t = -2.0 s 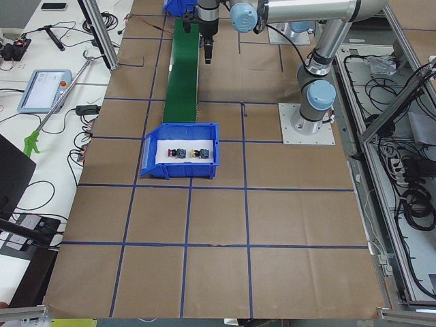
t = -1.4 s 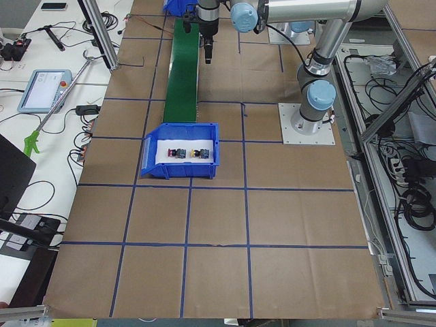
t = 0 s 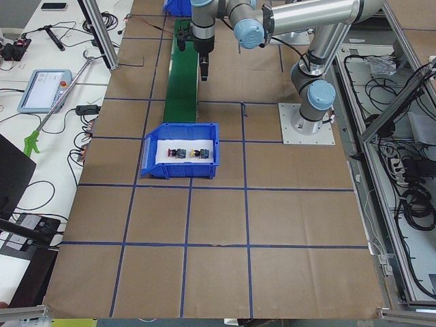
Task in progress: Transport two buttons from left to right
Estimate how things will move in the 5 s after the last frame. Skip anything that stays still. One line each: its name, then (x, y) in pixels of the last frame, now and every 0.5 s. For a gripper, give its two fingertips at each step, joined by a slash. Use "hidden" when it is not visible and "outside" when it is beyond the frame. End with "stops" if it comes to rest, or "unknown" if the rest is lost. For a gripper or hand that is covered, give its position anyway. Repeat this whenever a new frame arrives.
yellow-capped push button: (200, 153) (200, 153) (200, 153) (200, 153) (200, 153) (200, 153) (200, 153) (199, 153) (196, 151) (189, 139) (176, 113)
robot's left gripper: (204, 83)/(204, 68) (206, 113)/(206, 95) (201, 133)/(202, 115) (194, 145)/(196, 127) (193, 156)/(194, 139) (197, 160)/(198, 144) (201, 160)/(203, 144) (204, 159)/(204, 151) (201, 158)/(201, 151) (191, 147)/(192, 139) (178, 123)/(178, 116)

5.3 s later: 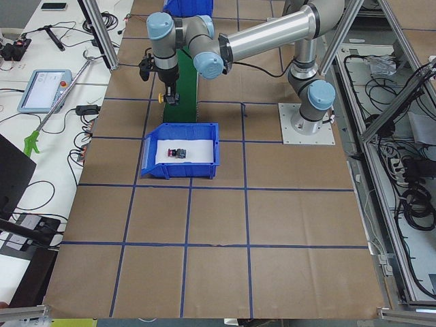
yellow-capped push button: (168, 98) (170, 98) (172, 97) (175, 97) (177, 97) (178, 95) (178, 92) (178, 88) hidden hidden hidden
robot's left gripper: (174, 107)/(175, 100) (176, 93)/(176, 87) (177, 100)/(178, 94) (179, 106)/(180, 100) (181, 104)/(182, 98) (174, 98)/(175, 85) (165, 81)/(166, 67) (158, 97)/(160, 81) (159, 132)/(163, 113) (164, 144)/(167, 126) (172, 155)/(175, 138)

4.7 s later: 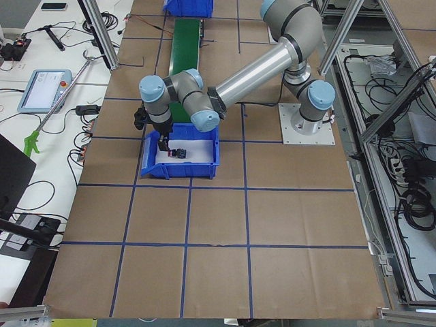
red-capped push button: (177, 153) (177, 153) (177, 153) (175, 151) (173, 148) (171, 137) (171, 117) (173, 101) (174, 84) (175, 89) (177, 93)
robot's left gripper: (166, 148)/(170, 131) (175, 159)/(178, 142) (177, 162)/(180, 145) (177, 160)/(178, 148) (173, 155)/(174, 148) (172, 143)/(173, 135) (170, 122)/(172, 114) (171, 94)/(172, 87) (176, 91)/(176, 85) (178, 95)/(178, 88) (178, 98)/(178, 92)
robot's right gripper: outside outside outside outside outside outside (199, 0)/outside (199, 1)/outside (196, 5)/outside (190, 9)/outside (187, 14)/(189, 5)

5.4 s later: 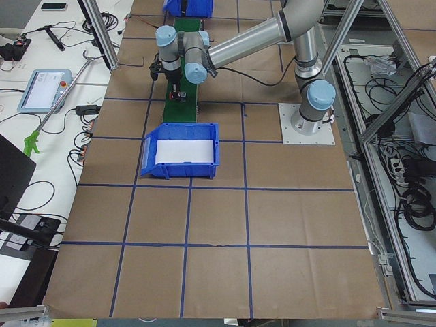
red-capped push button: (178, 96) (178, 98) (178, 101) (179, 99) (179, 96) (179, 93) (180, 89) (180, 86) (180, 83) (180, 81) (181, 78)
robot's left gripper: (179, 100)/(179, 94) (179, 106)/(180, 100) (178, 107)/(178, 99) (176, 99)/(177, 85) (184, 78)/(185, 65) (198, 63)/(198, 50) (205, 63)/(206, 49) stops
robot's right gripper: (185, 16)/(187, 7) (188, 18)/(190, 9) (189, 19)/(191, 10) (189, 20)/(191, 10) (189, 21)/(191, 12) (186, 27)/(188, 18) (182, 31)/(185, 23) (181, 35)/(184, 27) (181, 38)/(184, 30) (184, 33)/(185, 29) (187, 6)/(187, 2)

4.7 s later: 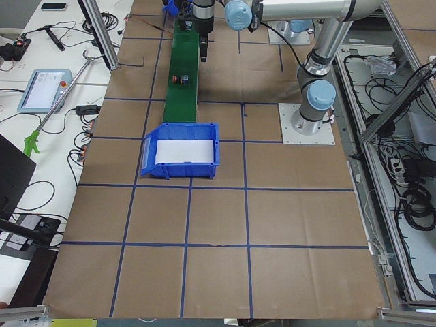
red-capped push button: (181, 80) (181, 77) (181, 74) (181, 71) (181, 68) (182, 65) (182, 62) (182, 59) (183, 56) (183, 53) (183, 50)
robot's right gripper: (185, 25)/(186, 21) outside outside outside outside (199, 3)/(198, 0) (198, 3)/outside outside outside outside outside

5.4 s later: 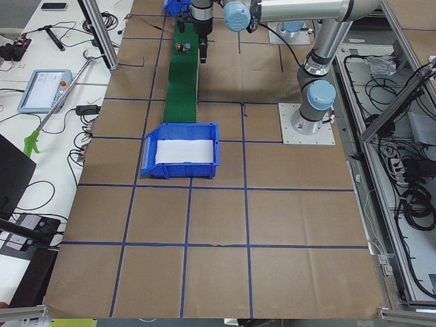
red-capped push button: (183, 48) (184, 45) (184, 42) (184, 40) (184, 37) (184, 35) hidden hidden hidden hidden hidden
robot's right gripper: (179, 0)/outside (183, 8)/outside (188, 19)/(190, 11) (186, 25)/(189, 16) (183, 32)/(186, 23) (183, 37)/(186, 28) (186, 37)/(187, 30) (186, 29)/(187, 24) outside outside outside

